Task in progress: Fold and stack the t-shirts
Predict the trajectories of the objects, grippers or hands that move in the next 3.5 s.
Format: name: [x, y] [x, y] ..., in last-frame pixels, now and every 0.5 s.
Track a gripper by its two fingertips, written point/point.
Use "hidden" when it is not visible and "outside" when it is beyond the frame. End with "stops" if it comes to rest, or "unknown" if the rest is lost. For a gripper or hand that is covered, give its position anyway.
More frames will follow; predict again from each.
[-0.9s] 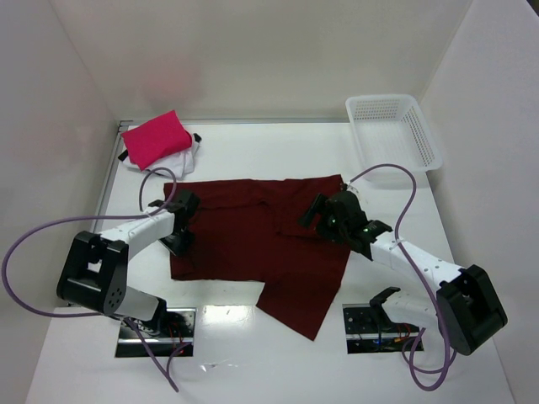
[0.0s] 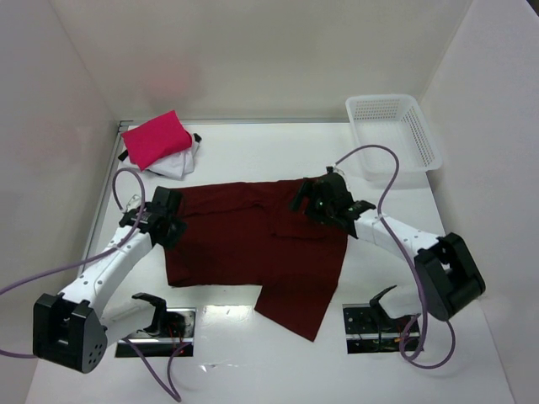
robot's left gripper: [174, 240]/[181, 231] [172, 229]/[185, 215] [167, 214]/[184, 199] [166, 212]/[185, 197] [165, 209]/[185, 193] [164, 207]/[185, 191] [166, 205]/[187, 190] [169, 206]/[190, 191]
robot's right gripper: [289, 205]/[311, 215] [287, 190]/[293, 193] [293, 185]/[294, 186] [300, 188]/[300, 188] [311, 180]/[311, 180] [312, 179]/[312, 179] [333, 171]/[333, 171] [335, 166]/[335, 166]

